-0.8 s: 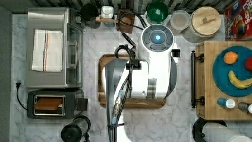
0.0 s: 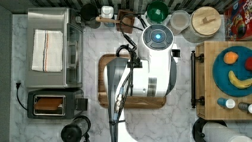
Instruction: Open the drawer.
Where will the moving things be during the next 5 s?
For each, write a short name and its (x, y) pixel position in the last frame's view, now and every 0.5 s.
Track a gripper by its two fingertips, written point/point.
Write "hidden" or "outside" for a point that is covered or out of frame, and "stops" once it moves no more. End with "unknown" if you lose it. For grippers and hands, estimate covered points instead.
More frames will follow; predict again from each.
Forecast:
gripper: (154, 71)/(140, 58) (158, 67)/(141, 58) (165, 66)/(146, 62) (176, 65)/(157, 66) (186, 65)/(168, 67) (192, 61)/(174, 63) (194, 60)/(176, 62) (200, 68)/(182, 69) (204, 74)/(187, 75) (200, 70)/(183, 71) (201, 69)/(184, 70)

